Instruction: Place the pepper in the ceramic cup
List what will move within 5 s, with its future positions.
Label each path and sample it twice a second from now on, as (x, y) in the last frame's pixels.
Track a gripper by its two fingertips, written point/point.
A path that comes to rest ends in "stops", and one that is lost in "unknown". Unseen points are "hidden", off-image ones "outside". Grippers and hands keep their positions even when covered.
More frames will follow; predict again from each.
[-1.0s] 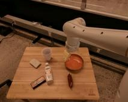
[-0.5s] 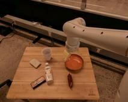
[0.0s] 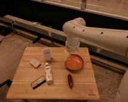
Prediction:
robot's right gripper: (65, 61)/(76, 53) (65, 61)/(76, 53) (65, 61)/(76, 53) (65, 65)/(76, 56) (69, 73)/(81, 65) (70, 81)/(82, 74) (66, 87)/(78, 79) (65, 88)/(77, 82) (63, 86)/(75, 80) (63, 85)/(75, 78) (64, 84)/(75, 78)

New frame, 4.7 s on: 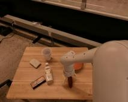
dark red pepper: (70, 81) (70, 81) (71, 81) (69, 76) (65, 64) (57, 58) (54, 56) (51, 55) (49, 53) (46, 51) (47, 49)
robot's right gripper: (63, 84)/(75, 78) (64, 84)/(75, 78) (68, 83)/(72, 81) (68, 77)/(70, 76) (64, 65)/(66, 64) (55, 57)/(57, 56) (51, 56)/(53, 55) (51, 56)/(53, 55) (48, 54)/(49, 52) (45, 51)/(46, 50) (45, 49)/(46, 48)

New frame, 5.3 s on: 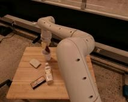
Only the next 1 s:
robot's right gripper: (45, 49)/(46, 47) (44, 49)/(46, 47) (42, 51)/(48, 44)

